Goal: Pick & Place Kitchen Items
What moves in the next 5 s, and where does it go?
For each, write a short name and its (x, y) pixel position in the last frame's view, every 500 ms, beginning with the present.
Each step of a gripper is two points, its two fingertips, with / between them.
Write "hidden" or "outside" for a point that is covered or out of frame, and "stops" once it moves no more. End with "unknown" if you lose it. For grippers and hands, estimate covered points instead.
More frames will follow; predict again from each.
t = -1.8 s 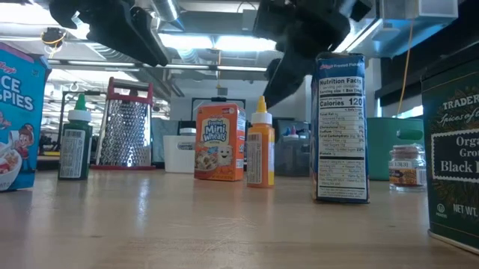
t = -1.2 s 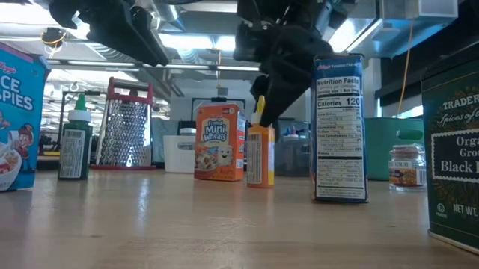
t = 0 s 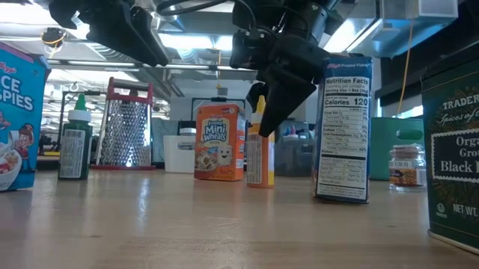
yellow squeeze bottle: (260, 146) (260, 146) (259, 146) (257, 136) (278, 101) (290, 65) (292, 95) (297, 130) (304, 145) (307, 150) (306, 150)
robot's left gripper: (166, 63)/(157, 65) (166, 63)/(157, 64) (166, 63)/(157, 65) (166, 63)/(157, 65) (166, 64)/(157, 65) (164, 65)/(152, 64) stops
robot's right gripper: (263, 134)/(252, 140) (263, 135)/(253, 139) (259, 136)/(254, 138) (260, 131)/(254, 133) (269, 103)/(262, 105) (290, 58)/(286, 59) (285, 79)/(286, 83) (293, 123)/(295, 124) (296, 134)/(298, 134) (297, 140)/(300, 140) (296, 140)/(304, 141)

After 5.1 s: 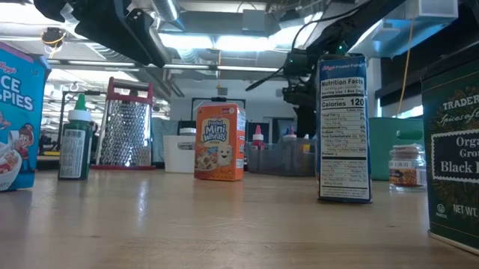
orange Mini Wheats box: (219, 143) (219, 143) (219, 143) (219, 143) (219, 143) (220, 142) (238, 134) (284, 115) (330, 96) (357, 84) hidden
robot's left gripper: (163, 65)/(150, 63) (163, 65)/(150, 63) (162, 66)/(148, 63) (159, 72)/(145, 71) stops
robot's right gripper: (298, 140)/(306, 141) (292, 89)/(300, 96) (256, 29)/(251, 44) (221, 78)/(230, 83) (217, 102)/(225, 106) (219, 122)/(226, 122) (224, 122)/(226, 123) (257, 74)/(259, 77) (330, 57)/(335, 57) (354, 86)/(360, 83) (354, 104)/(360, 101)

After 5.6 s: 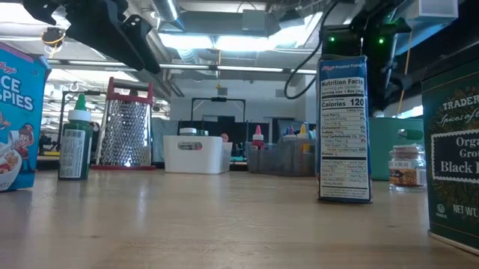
robot's left gripper: (158, 71)/(143, 69) (161, 68)/(147, 65) (161, 68)/(147, 65) (159, 70)/(144, 66) (146, 65)/(131, 61) (133, 62)/(121, 54) (125, 68)/(112, 61) (76, 75)/(51, 59) (75, 77)/(46, 62) (76, 81)/(47, 71) (76, 81)/(45, 71)
robot's right gripper: (361, 125)/(368, 121) (356, 129)/(365, 125) (353, 131)/(366, 123) (337, 105)/(350, 99) (285, 53)/(291, 55) (281, 59)/(281, 60) (276, 68)/(278, 70) (282, 68)/(283, 75) stops

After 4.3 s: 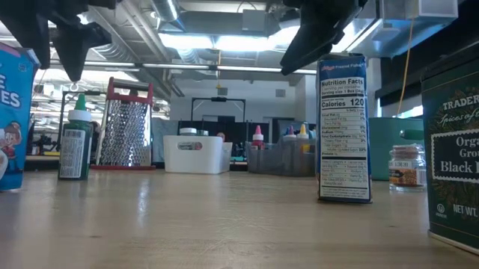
robot's left gripper: (76, 81)/(47, 71) (76, 81)/(46, 71) (82, 81)/(54, 74) (78, 84)/(55, 82) (83, 94)/(57, 90) (83, 106)/(59, 103) (91, 105)/(68, 101) (95, 104)/(72, 100) (97, 104)/(75, 101) (92, 105)/(70, 102) (97, 106)/(77, 103)
robot's right gripper: (283, 66)/(283, 73) (283, 66)/(283, 73) (283, 66)/(283, 73) (283, 66)/(283, 73) (283, 66)/(283, 73) (283, 67)/(282, 73) (283, 67)/(282, 73) (283, 67)/(282, 73) (278, 76)/(278, 80) stops

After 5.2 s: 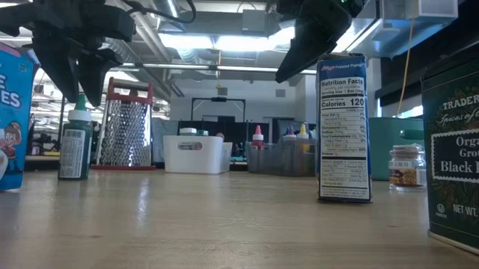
green squeeze bottle: (76, 140) (76, 140) (76, 140) (76, 140) (76, 140) (76, 140) (78, 140) (81, 140) (92, 128) (130, 111) (174, 95)
robot's left gripper: (97, 106)/(77, 103) (93, 106)/(72, 102) (101, 105)/(82, 101) (101, 105)/(83, 101) (100, 105)/(81, 101) (92, 125)/(70, 123) (95, 138)/(74, 138) (94, 149)/(74, 149) (100, 142)/(88, 142) (150, 84)/(142, 83) (179, 116)/(177, 116)
robot's right gripper: (278, 77)/(278, 81) (279, 77)/(278, 81) (279, 76)/(278, 81) (279, 76)/(278, 81) (279, 77)/(278, 81) (279, 77)/(278, 81) (279, 77)/(278, 81) (279, 77)/(278, 80) (279, 77)/(278, 80) (271, 67)/(268, 70) (258, 37)/(254, 35)

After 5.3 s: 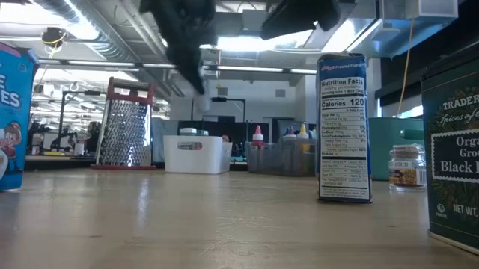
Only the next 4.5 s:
yellow squeeze bottle: (303, 150) (303, 150) (303, 150) (296, 150) (288, 150) (284, 150) (280, 150) stops
green squeeze bottle: (201, 84) (248, 91) (265, 116) (255, 132) (245, 148) (243, 149) stops
translucent gray bin: (283, 158) (283, 158) (283, 158) (278, 157) (273, 156) (269, 156) (266, 156) stops
robot's left gripper: (205, 92)/(204, 92) (252, 94)/(252, 94) (267, 118)/(268, 118) (265, 139)/(266, 139) (251, 145)/(251, 146) (246, 148)/(245, 149) (246, 148)/(244, 149) (245, 148)/(243, 149) (241, 128)/(237, 130) (222, 88)/(219, 89)
robot's right gripper: (261, 37)/(261, 31) (289, 1)/outside outside outside outside outside outside outside stops

